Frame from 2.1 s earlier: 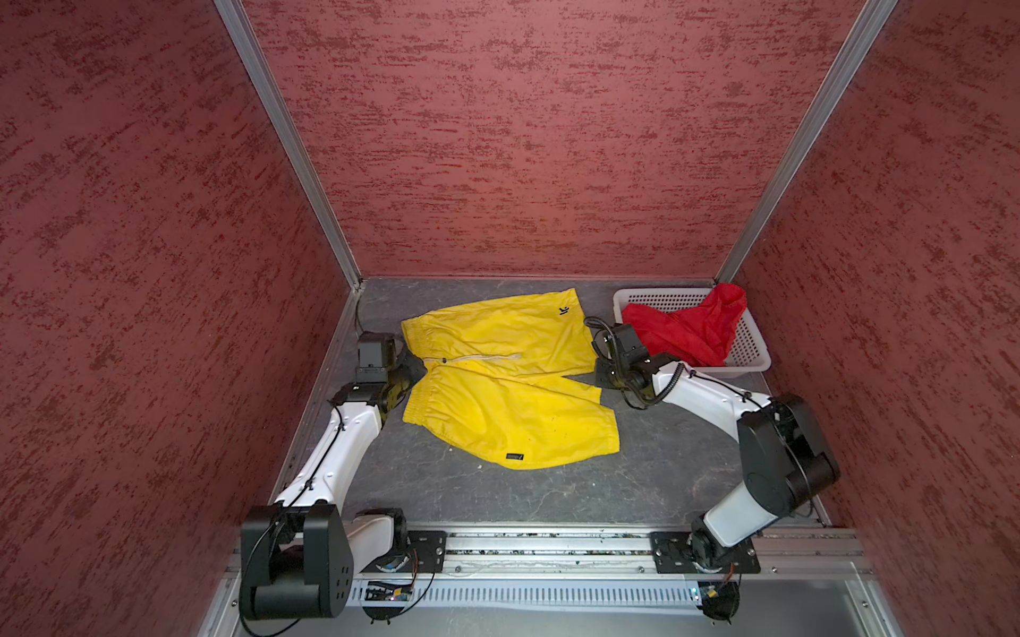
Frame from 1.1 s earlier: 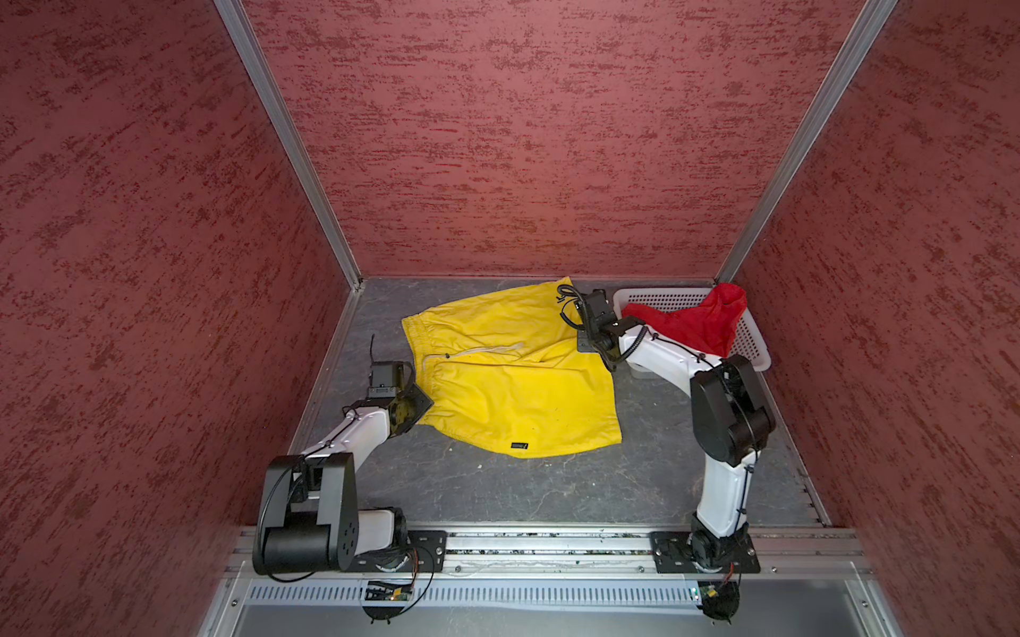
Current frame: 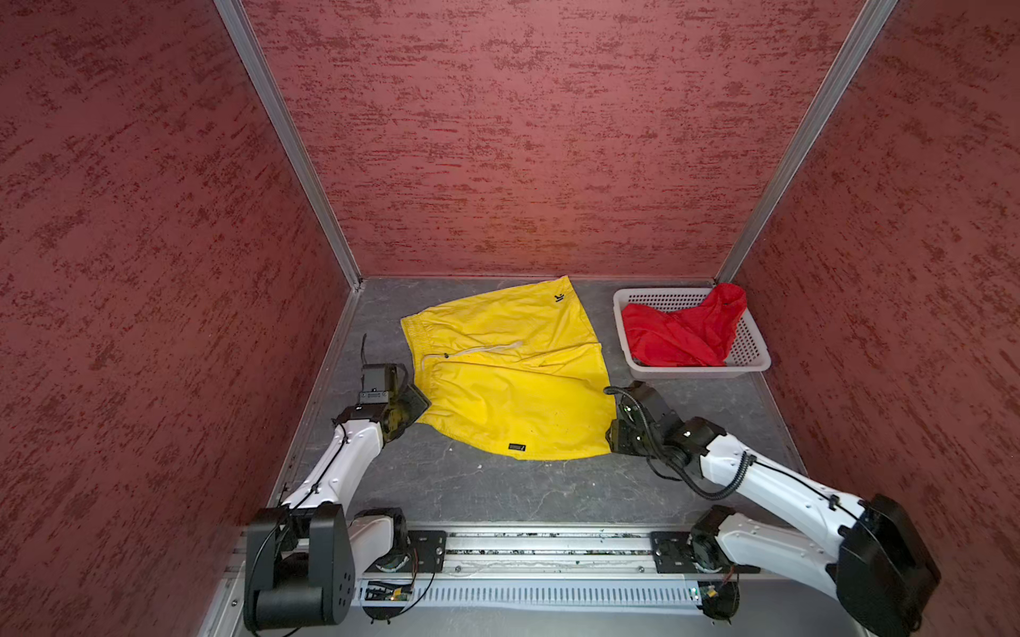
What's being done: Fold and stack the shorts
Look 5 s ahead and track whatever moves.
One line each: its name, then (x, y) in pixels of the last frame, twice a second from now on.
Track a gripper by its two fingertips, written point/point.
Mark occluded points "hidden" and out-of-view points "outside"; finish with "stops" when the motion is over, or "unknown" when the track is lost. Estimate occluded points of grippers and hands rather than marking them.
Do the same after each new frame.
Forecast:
yellow shorts: (515, 373) (516, 371) (518, 368) (516, 365) (510, 366) (495, 358) (482, 358) (475, 358) (478, 357) (493, 366) (509, 376)
robot's left gripper: (407, 417)/(425, 399) (411, 426)/(429, 407) (421, 413)/(423, 411) (411, 387)/(412, 385) (396, 371)/(398, 370) (379, 369)/(381, 367) (380, 370)/(381, 369) (377, 364)/(378, 363) (386, 353)/(387, 352) (399, 352)/(400, 350) (408, 346)/(410, 345)
robot's right gripper: (606, 437)/(626, 439) (601, 449)/(618, 453) (608, 447)/(608, 447) (621, 404)/(621, 404) (628, 357)/(629, 358) (583, 292)/(583, 292) (554, 299)/(555, 299) (548, 319)/(565, 318) (553, 352)/(571, 353) (572, 385)/(572, 385) (597, 410)/(598, 410)

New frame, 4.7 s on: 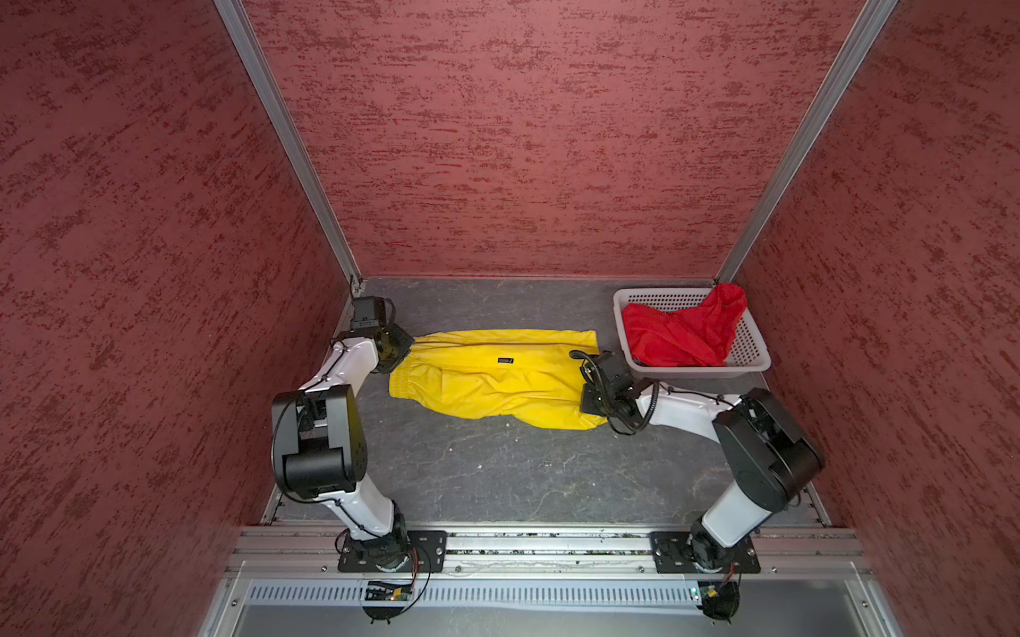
robot's left gripper: (403, 351)/(404, 350) (406, 348)/(418, 334) (425, 322)/(433, 315) (450, 382)/(457, 377) (448, 371)/(454, 367) (432, 364)/(449, 352) (415, 389)/(429, 377) (395, 388)/(407, 375) (397, 386)/(407, 373) (400, 384)/(409, 374) (403, 382)/(416, 366)
robot's right gripper: (590, 401)/(590, 401) (593, 409)/(606, 412) (589, 369)/(590, 369) (553, 375)/(553, 375) (556, 319)/(556, 319) (572, 325)/(582, 326) (580, 361)/(596, 363) (567, 348)/(582, 350) (561, 354)/(561, 354) (585, 338)/(586, 339) (579, 333)/(591, 336)

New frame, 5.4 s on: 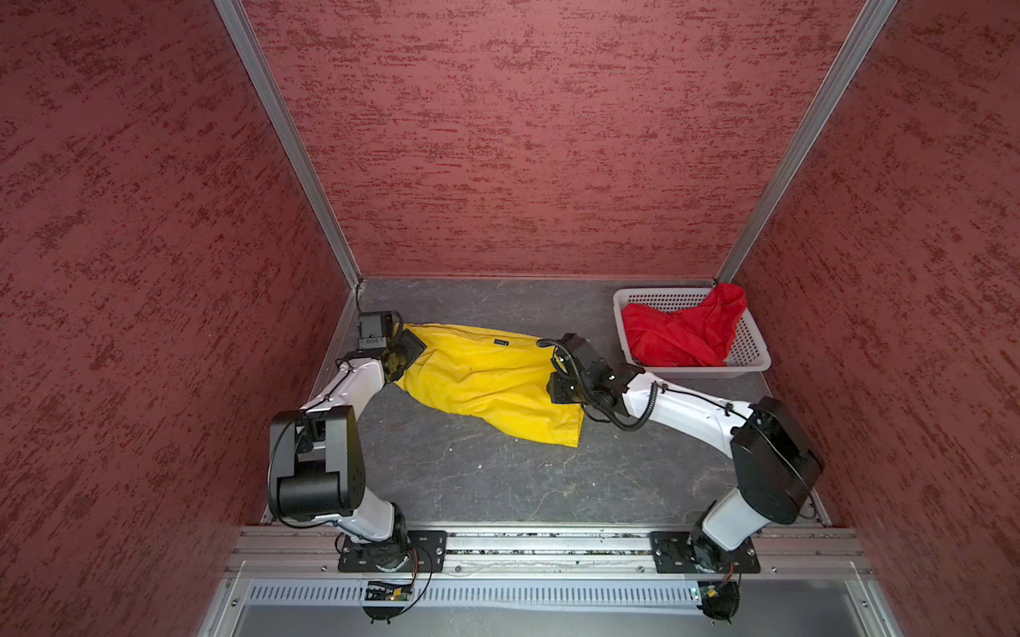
yellow shorts: (497, 377) (499, 377) (508, 374) (517, 371) (518, 372) (516, 373) (514, 373) (521, 376) (534, 382) (548, 385) (554, 385)
robot's left gripper: (404, 361)/(420, 343) (398, 377)/(416, 357) (410, 384)/(416, 376) (423, 382)/(430, 373) (422, 387)/(438, 368) (399, 381)/(424, 350) (378, 404)/(397, 369) (380, 407)/(396, 372) (382, 408)/(398, 372) (392, 409)/(408, 375) (400, 413)/(417, 380)
robot's right gripper: (548, 388)/(562, 387) (564, 434)/(581, 435) (591, 436)/(591, 436) (618, 427)/(625, 428) (631, 379)/(652, 384) (525, 369)/(553, 359) (423, 380)/(451, 353) (415, 384)/(441, 361) (443, 386)/(460, 375) (471, 413)/(498, 393) (441, 416)/(464, 385)

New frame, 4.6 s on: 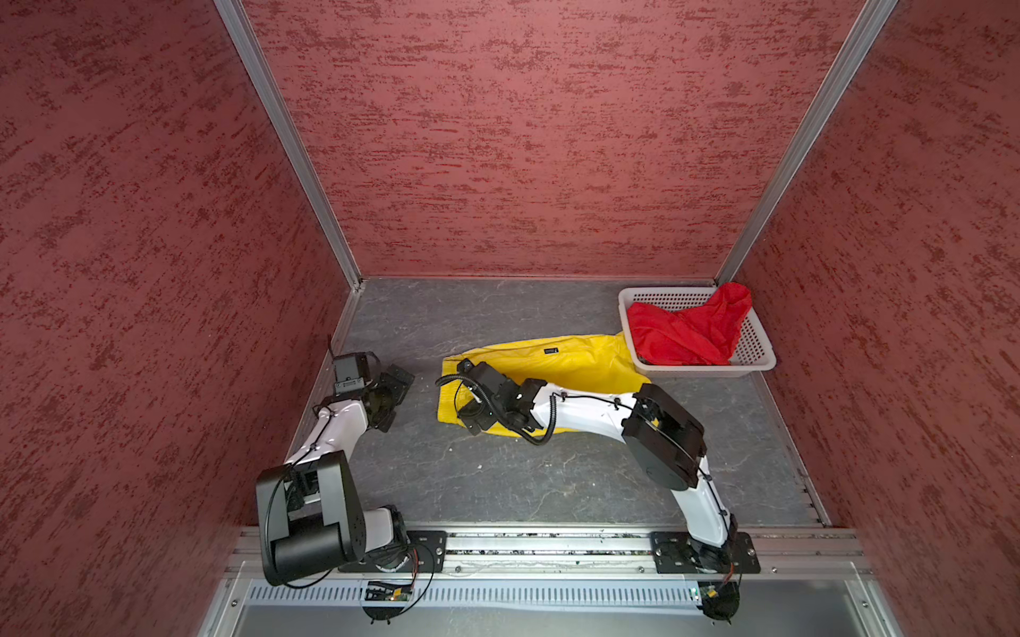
yellow shorts: (551, 385) (555, 385) (551, 387) (558, 387) (559, 387) (556, 387) (562, 389) stops
robot's left gripper: (395, 411)/(413, 377) (402, 414)/(419, 381) (416, 403)/(433, 372) (431, 406)/(447, 375) (410, 400)/(426, 367) (409, 401)/(425, 369) (429, 414)/(446, 383) (446, 401)/(461, 370) (429, 406)/(443, 374) (454, 404)/(461, 375) (462, 388)/(466, 361)
robot's right gripper: (464, 416)/(492, 391) (442, 421)/(465, 390) (448, 410)/(454, 404) (450, 414)/(476, 396) (457, 423)/(481, 392) (452, 419)/(459, 407) (467, 414)/(469, 411) (473, 408)/(476, 406) (472, 390)/(475, 388) stops

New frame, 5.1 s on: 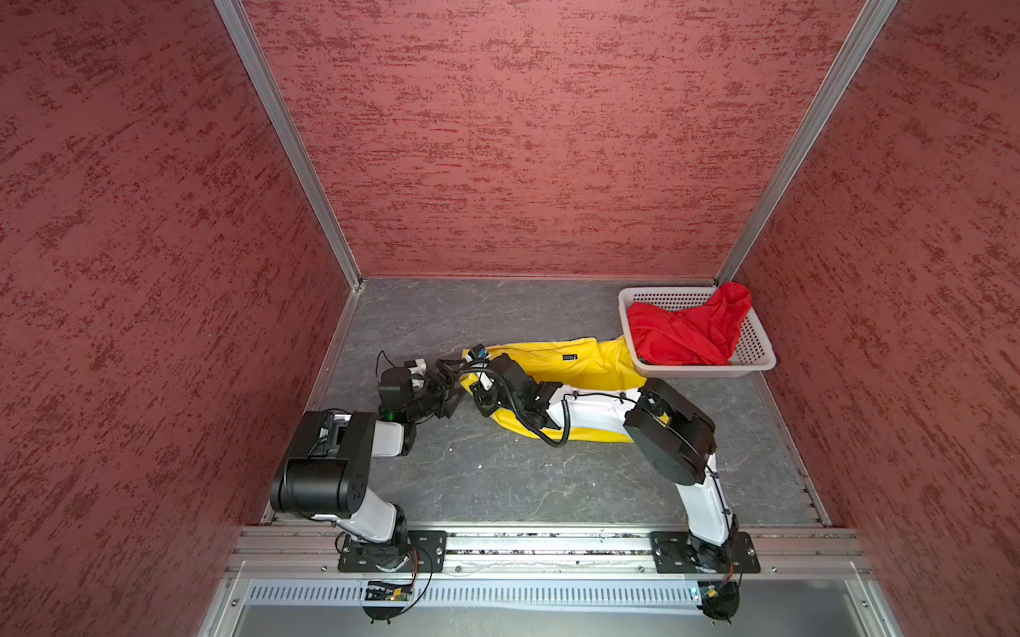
yellow shorts: (569, 389) (566, 390) (556, 388) (524, 383) (502, 403) (483, 409) (476, 408) (473, 408) (476, 409) (478, 408) (493, 410)
robot's left gripper: (464, 390)/(469, 363) (468, 387)/(472, 363) (459, 378)/(460, 375) (436, 361)/(438, 358) (417, 359)/(420, 354) (401, 360)/(406, 353) (398, 358)/(404, 351) (406, 353)/(413, 347) (405, 359)/(412, 353) (404, 352)/(411, 346) (460, 359)/(467, 355)
robot's right gripper: (471, 387)/(474, 385) (460, 400)/(466, 395) (464, 410)/(481, 398) (518, 369)/(518, 369) (459, 402)/(459, 402) (485, 380)/(485, 380) (477, 393)/(477, 393) (447, 395)/(447, 395) (505, 375)/(505, 375) (558, 426)/(558, 426) (545, 420)/(545, 420)

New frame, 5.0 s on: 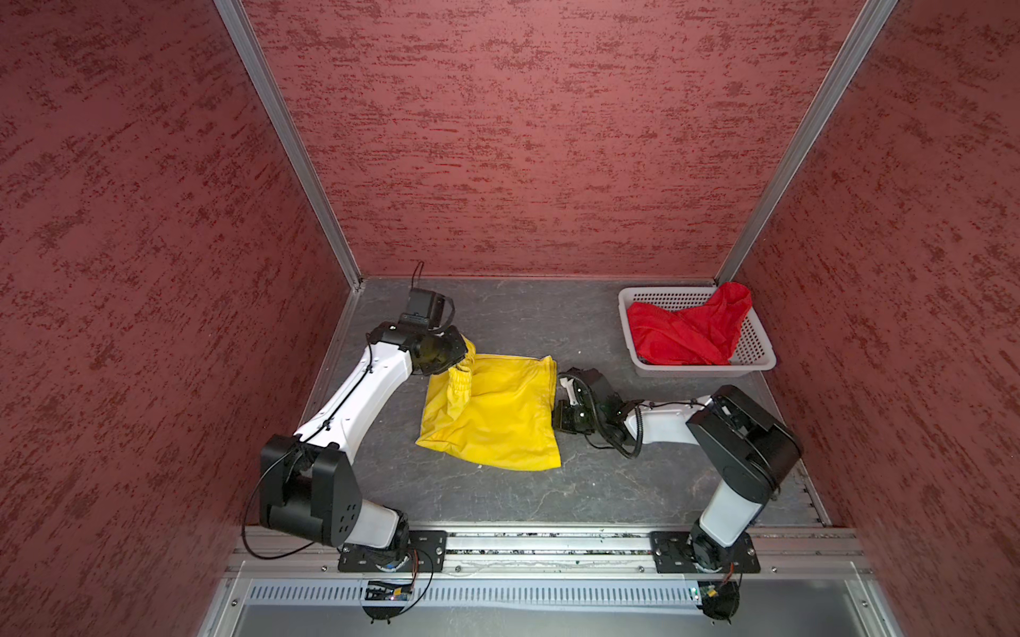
yellow shorts: (492, 409) (500, 416) (500, 411) (497, 406) (499, 406) (511, 408) (521, 408) (514, 396) (477, 365) (443, 334) (435, 330)
robot's left gripper: (456, 358)/(463, 354) (499, 388)/(528, 374) (494, 355)/(515, 344) (429, 394)/(453, 374) (433, 403)/(456, 382) (431, 406)/(455, 384) (445, 405)/(471, 385) (470, 398)/(474, 395) (422, 355)/(422, 354) (387, 318)/(391, 314) (380, 318)/(393, 304)
robot's right gripper: (545, 420)/(545, 420) (542, 417)/(542, 417) (567, 415)/(573, 416) (521, 383)/(542, 386) (524, 396)/(525, 396) (545, 395)/(546, 395) (557, 405)/(559, 406) (553, 398)/(561, 400) (555, 378)/(569, 380) (566, 369)/(580, 372) (577, 361)/(594, 364)

